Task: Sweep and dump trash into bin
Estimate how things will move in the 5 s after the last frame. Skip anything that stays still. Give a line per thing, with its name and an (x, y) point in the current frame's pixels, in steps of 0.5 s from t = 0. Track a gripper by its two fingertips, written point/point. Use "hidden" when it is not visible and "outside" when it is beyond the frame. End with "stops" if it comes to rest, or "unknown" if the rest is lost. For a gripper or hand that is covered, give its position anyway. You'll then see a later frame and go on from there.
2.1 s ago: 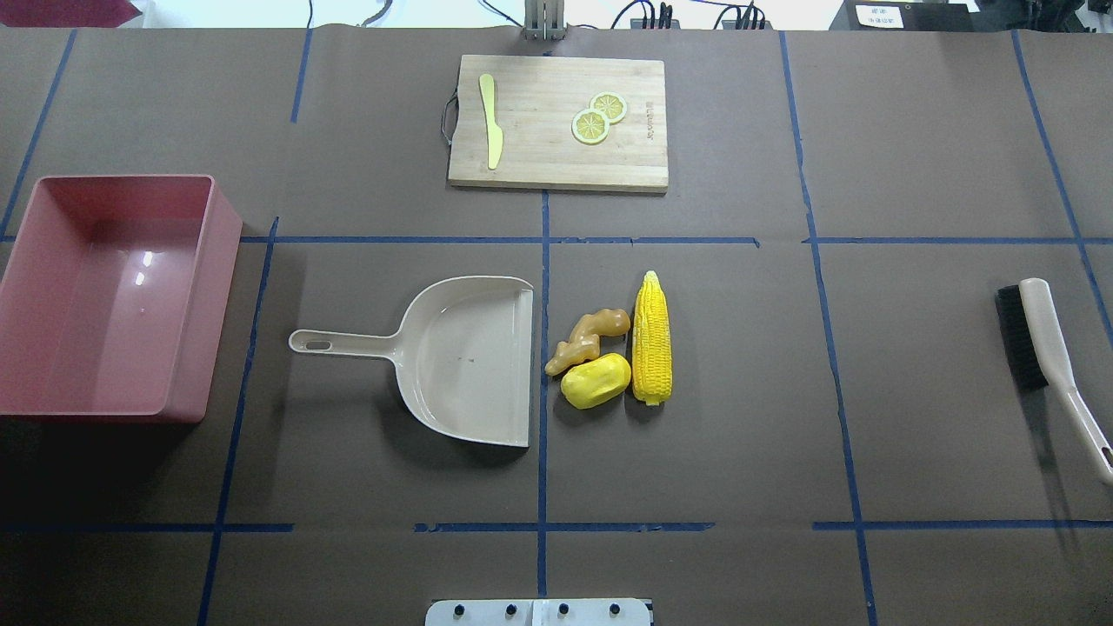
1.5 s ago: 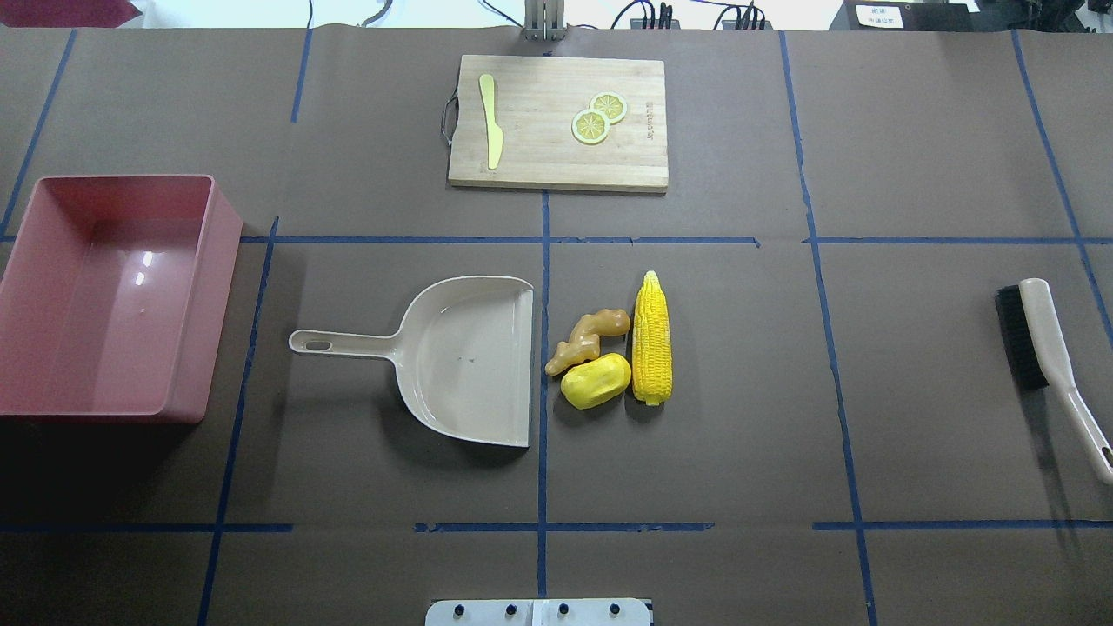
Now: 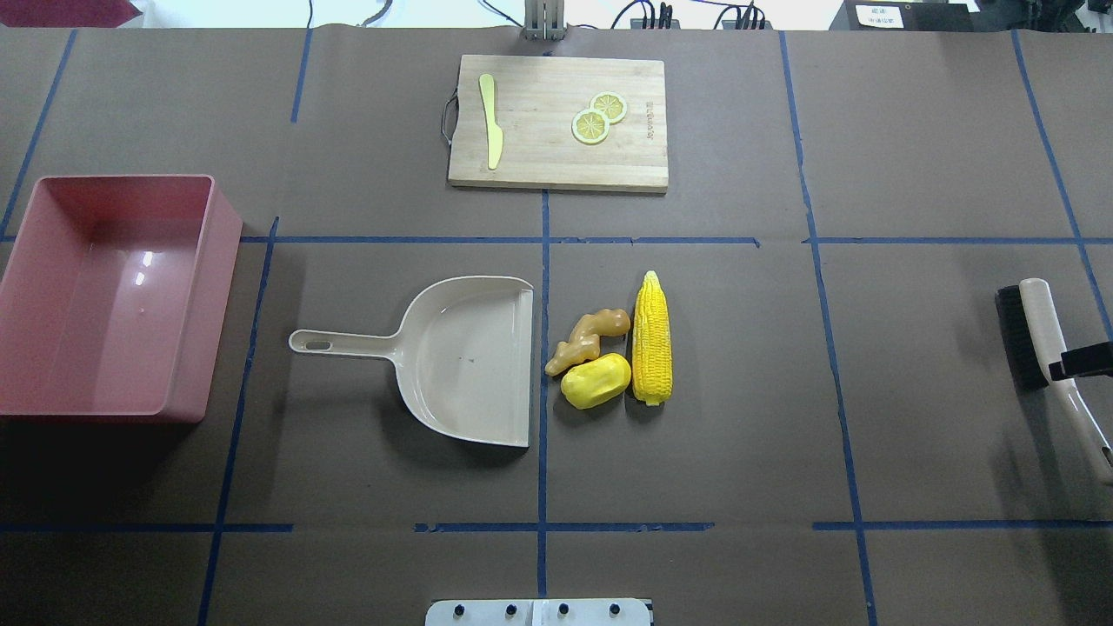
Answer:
hand brush with black bristles: (1054, 363) (1054, 363) (1034, 351) (1011, 338) (988, 324) (975, 314) (964, 306) (955, 304) stops
robot's left gripper: outside outside outside outside outside (118, 132)/(135, 195) (228, 191)/(228, 256) (289, 238)/(281, 304) (340, 289)/(330, 354) (371, 327)/(363, 392) (379, 343)/(371, 406)
robot's right gripper: (1050, 370)/outside (1041, 407)/(1099, 403) (1044, 417)/(1062, 415) (1030, 412)/(1047, 409) (987, 382)/(1005, 379) (964, 364)/(982, 361) (961, 361)/(979, 358) (951, 358)/(969, 355) stops

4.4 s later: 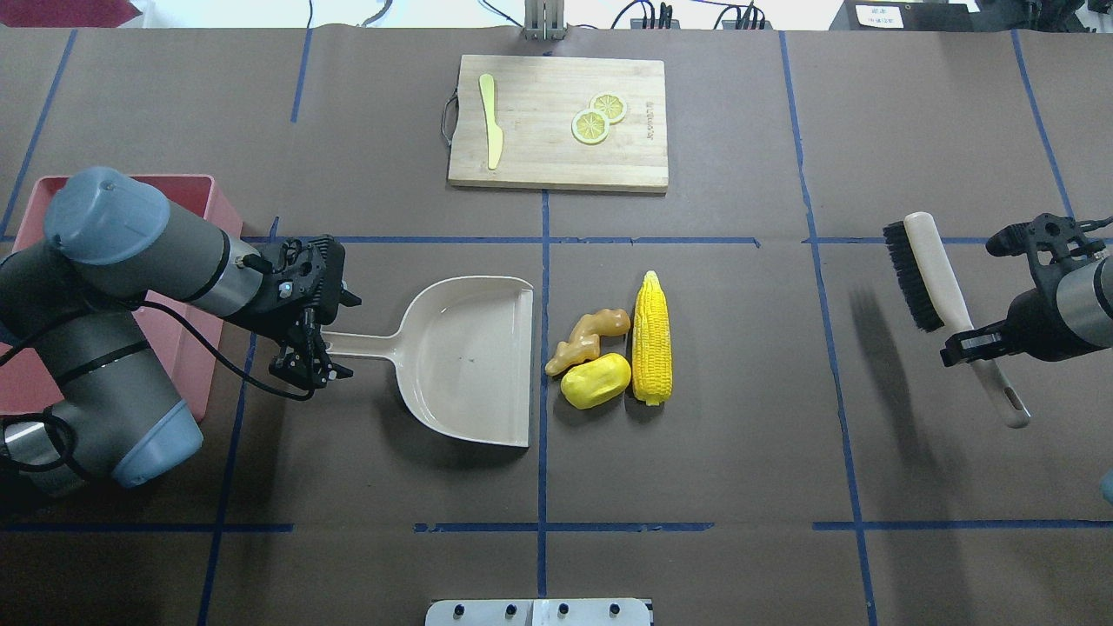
beige dustpan: (449, 358) (449, 358) (450, 364) (452, 370) (448, 353) (426, 301) (437, 312) (452, 341) stops
hand brush with black bristles: (946, 303) (948, 304) (947, 303) (946, 303) (946, 303) (944, 303) (904, 307) (855, 330) (808, 347) (769, 366) (731, 384)
robot's left gripper: (368, 323)/(360, 388) (379, 342)/(371, 406) (383, 346)/(376, 406) (397, 361)/(394, 386) (391, 341)/(389, 364) (369, 299)/(369, 322) (383, 301)/(381, 323) (397, 328)/(393, 350) stops
robot's right gripper: (942, 359)/(960, 356) (944, 360)/(961, 357) (943, 360)/(961, 356) (943, 359)/(961, 356) (942, 359)/(960, 355) (941, 359)/(958, 356) (900, 361)/(917, 359) (843, 382)/(860, 382) (796, 398)/(813, 399) (742, 422)/(759, 424) (695, 438)/(713, 440)

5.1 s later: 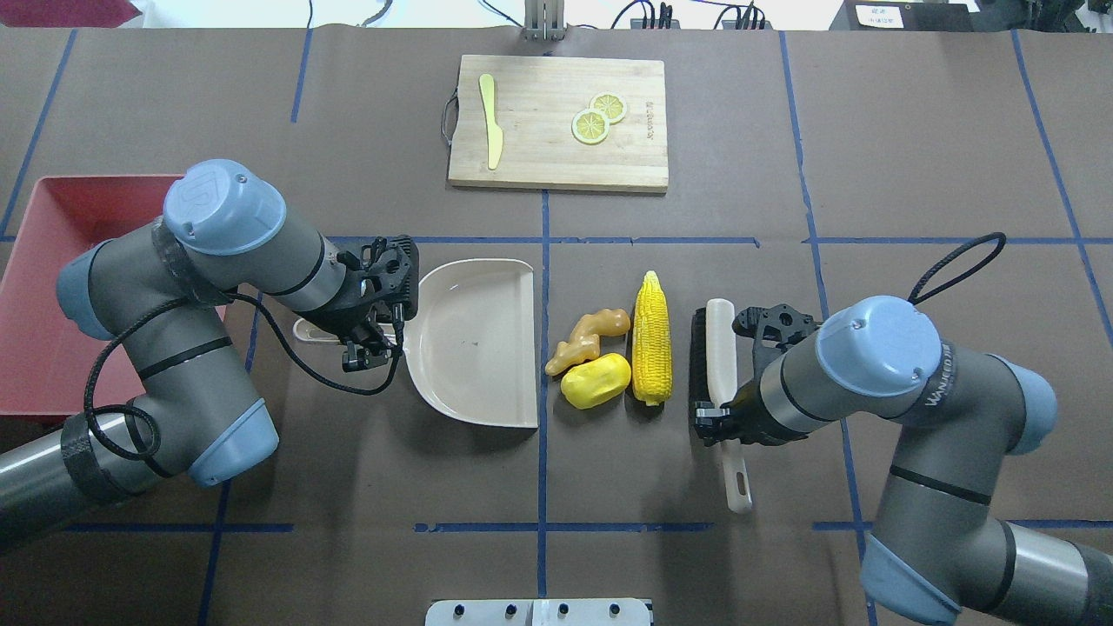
hand brush with black bristles: (720, 389) (677, 385) (642, 381) (622, 376) (599, 371) (575, 369) (552, 366) (539, 364) (533, 366) (526, 369) (523, 370)
yellow corn cob: (652, 341) (629, 338) (608, 334) (588, 330) (566, 326) (541, 323) (518, 320) (504, 318) (494, 318) (485, 317) (480, 316)
brown ginger root: (586, 339) (572, 335) (558, 329) (539, 322) (520, 319) (501, 321) (483, 324) (467, 329) (458, 331) (449, 332) (442, 333)
yellow lumpy potato: (595, 381) (576, 382) (559, 383) (545, 383) (527, 386) (505, 396) (486, 404) (481, 407) (476, 406) (470, 404) (466, 403)
robot's right gripper: (683, 436)/(701, 438) (652, 432)/(670, 434) (627, 429)/(645, 431) (604, 425)/(623, 426) (584, 421)/(603, 422) (560, 423)/(578, 424) (537, 414)/(555, 415) (527, 412)/(545, 411) (504, 416)/(523, 414) (506, 420)/(525, 418) (518, 421)/(536, 419)

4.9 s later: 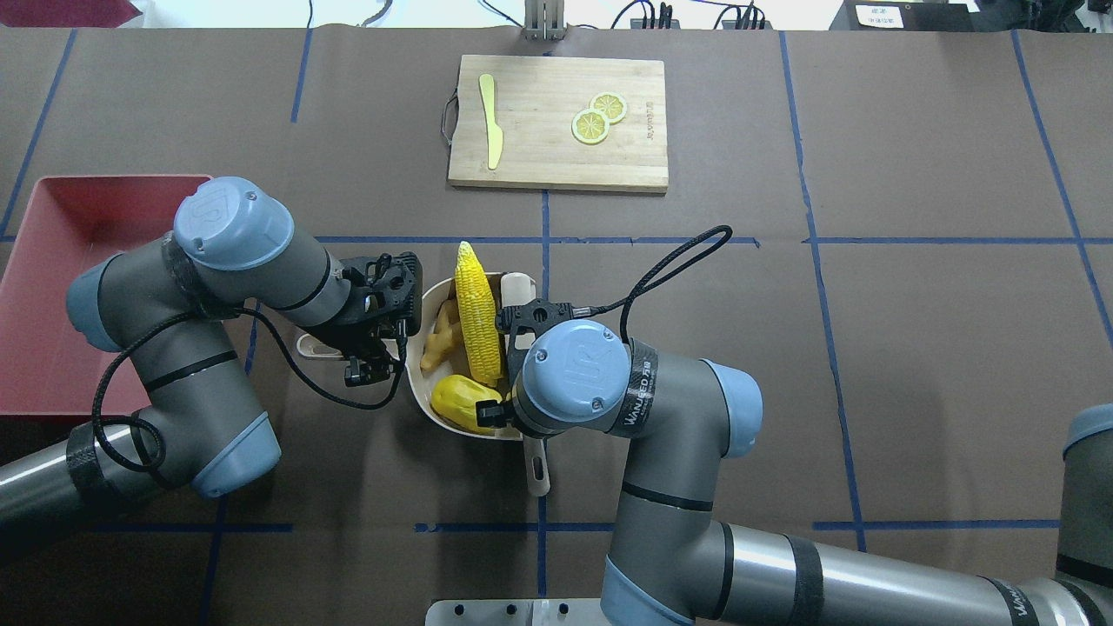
beige dustpan: (459, 353) (457, 354) (457, 351) (448, 353) (448, 353) (452, 351) (457, 348) (461, 342) (466, 334) (462, 310) (443, 270)
hand brush with black bristles: (522, 370) (527, 370) (531, 368) (537, 380) (552, 378) (559, 371) (560, 359) (570, 348) (583, 337) (602, 332) (619, 335)
yellow corn cob: (478, 317) (485, 314) (491, 310) (495, 311) (505, 318) (512, 319) (518, 315) (518, 309) (520, 301) (515, 275) (493, 231)
brown ginger root: (442, 334) (444, 331) (447, 323) (440, 323) (440, 325) (443, 323) (448, 320) (452, 315) (457, 309) (453, 288) (432, 250)
yellow lumpy potato: (466, 403) (465, 403) (469, 400) (460, 403) (459, 402) (462, 400) (467, 397) (472, 392) (479, 385) (479, 362) (462, 324)
robot's left gripper: (402, 349)/(400, 371) (401, 348)/(400, 370) (403, 343)/(402, 366) (390, 345)/(389, 368) (388, 349)/(388, 372) (391, 348)/(391, 371) (396, 345)/(396, 368) (401, 342)/(401, 365) (404, 338)/(405, 361) (411, 324)/(413, 346) (386, 285)/(390, 307)
robot's right gripper: (514, 420)/(532, 418) (523, 420)/(542, 418) (523, 416)/(542, 414) (528, 428)/(547, 426) (549, 432)/(568, 430) (551, 422)/(570, 420) (553, 410)/(572, 408) (556, 396)/(575, 394) (572, 392)/(592, 390) (600, 382)/(619, 381) (615, 388)/(634, 387)

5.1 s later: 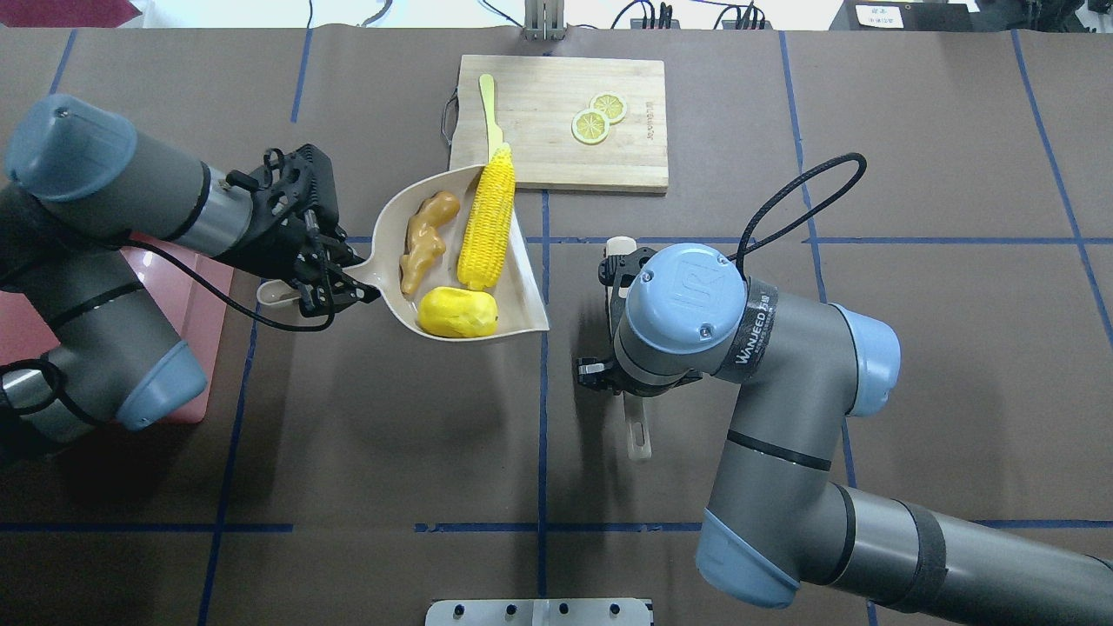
beige dustpan: (438, 259) (352, 200) (247, 155) (138, 127) (61, 136) (24, 148) (9, 157) (0, 164) stops
yellow corn cob: (487, 219) (399, 158) (298, 111) (193, 82) (113, 96) (75, 116) (54, 128) (38, 138) (42, 147) (126, 227) (185, 282)
brown ginger root: (426, 240) (343, 186) (244, 141) (141, 110) (60, 118) (22, 127) (8, 131) (0, 134) (0, 132) (10, 149) (118, 221)
yellow lumpy potato: (457, 313) (375, 253) (271, 204) (162, 175) (76, 190) (34, 206) (14, 216) (0, 223) (0, 226) hidden hidden
robot's left gripper: (367, 271)/(370, 293) (276, 218)/(280, 239) (186, 176)/(190, 196) (71, 144)/(72, 165) outside outside outside outside outside outside outside

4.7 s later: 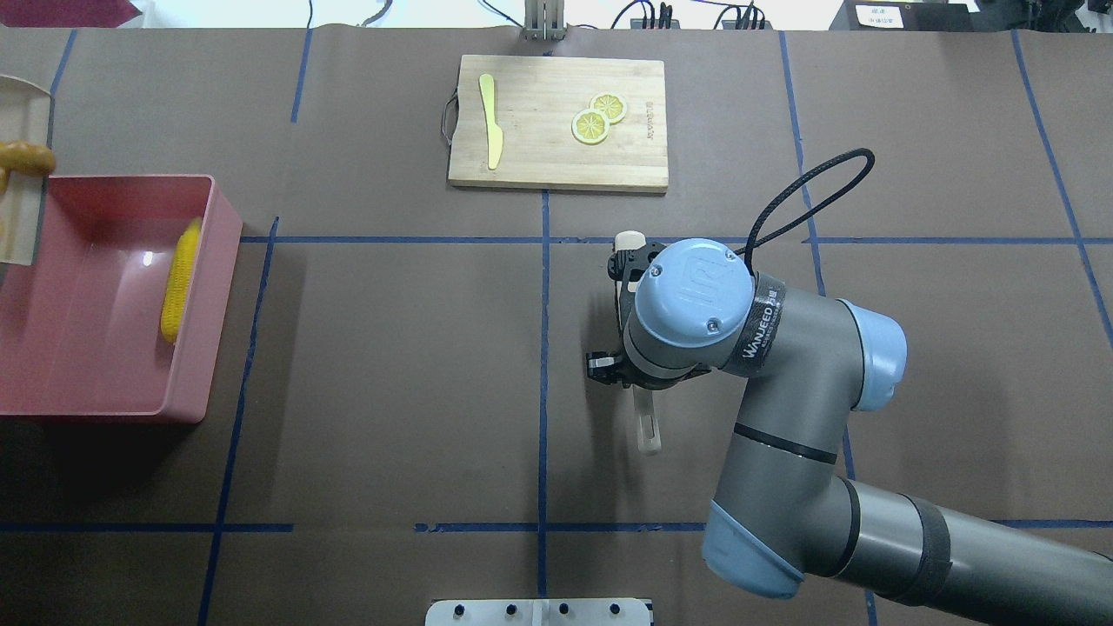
beige dustpan: (0, 162) (0, 159) (0, 160) (0, 156) (0, 155) (0, 153) (0, 135) (0, 103) (45, 81) (180, 170) (296, 263)
brown ginger root: (17, 160) (168, 252) (167, 254) (167, 254) (162, 255) (156, 256) (156, 257) (156, 257) (153, 256) (153, 259) hidden
robot's left gripper: outside outside outside outside outside outside outside outside outside (110, 189)/(111, 213) (243, 276)/(239, 300)

